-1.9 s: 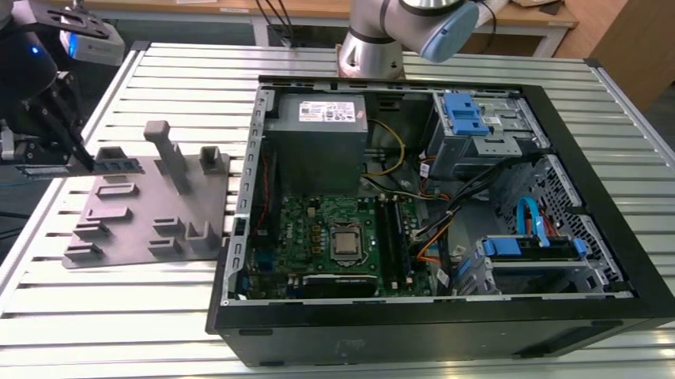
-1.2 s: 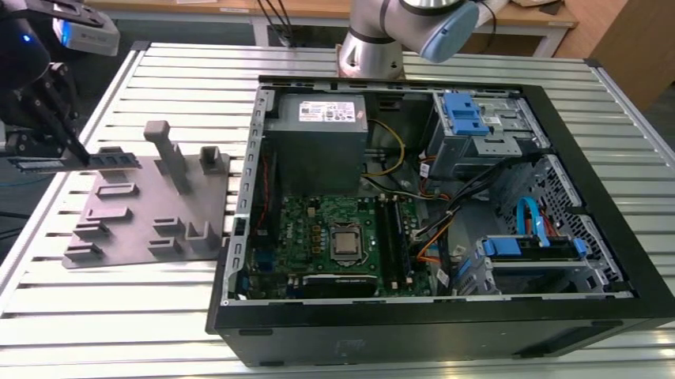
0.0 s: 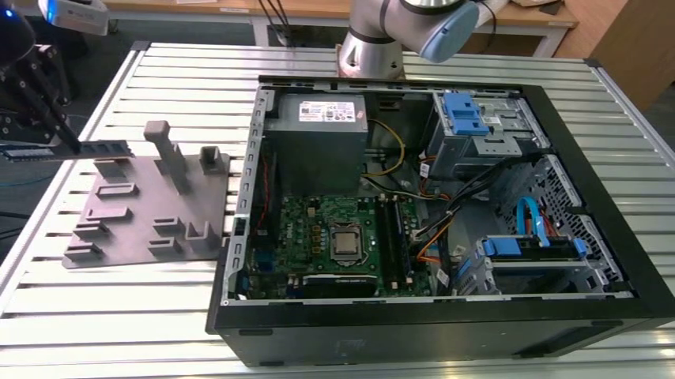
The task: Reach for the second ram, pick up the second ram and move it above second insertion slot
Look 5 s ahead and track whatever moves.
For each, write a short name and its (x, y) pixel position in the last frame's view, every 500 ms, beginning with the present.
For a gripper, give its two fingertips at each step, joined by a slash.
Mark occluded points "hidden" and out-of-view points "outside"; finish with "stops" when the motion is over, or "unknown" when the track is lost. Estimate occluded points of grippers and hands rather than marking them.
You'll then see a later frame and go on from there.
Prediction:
blue RAM stick: (65, 152) (60, 146) (55, 140) (51, 135) (46, 128) (41, 121) (36, 114) (29, 105) (23, 97) (17, 88) (11, 80)
gripper: (72, 151)/(71, 153) (67, 145)/(66, 148) (63, 140)/(62, 143) (59, 135)/(58, 138) (55, 130)/(54, 133) (50, 123)/(49, 126) (44, 116)/(43, 119) (38, 108)/(36, 111) (32, 100)/(30, 103) (25, 91)/(23, 94) (17, 82)/(15, 85)

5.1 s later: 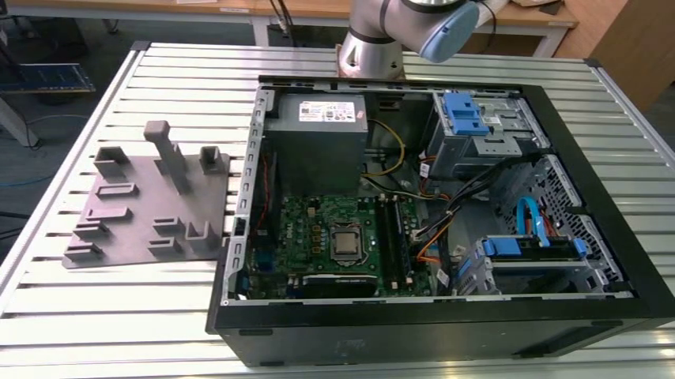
blue RAM stick: (10, 79) (6, 74) (5, 71) (18, 71) (41, 72) (66, 76) (90, 81) (110, 89) (131, 97) (152, 105) (177, 112)
gripper: (16, 80)/(14, 84) (11, 75)/(9, 78) (12, 75)/(10, 78) (30, 75)/(28, 78) (56, 76)/(55, 79) (82, 78)/(81, 81) (104, 86)/(103, 89) (125, 94)/(124, 97) (145, 102)/(145, 105) (165, 109)/(164, 112) (190, 116)/(189, 119)

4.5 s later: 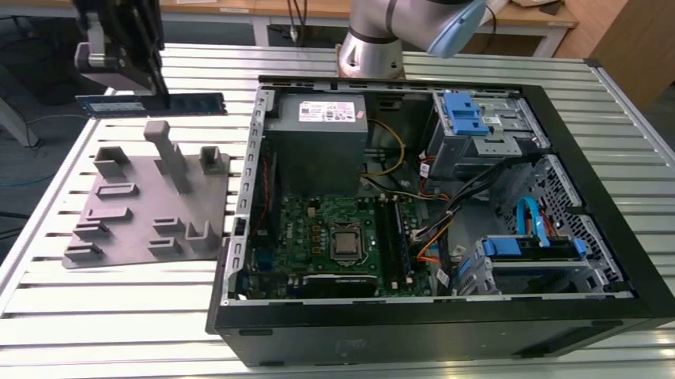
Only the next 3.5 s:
blue RAM stick: (152, 105) (177, 112) (203, 120) (227, 126) (250, 132) (272, 138) (293, 144) (313, 149)
gripper: (165, 109)/(164, 112) (190, 116)/(189, 119) (214, 123)/(214, 126) (237, 130)/(237, 133) (259, 136)/(259, 139) (280, 142)/(280, 145) (300, 148)/(300, 150) (320, 153)/(320, 156)

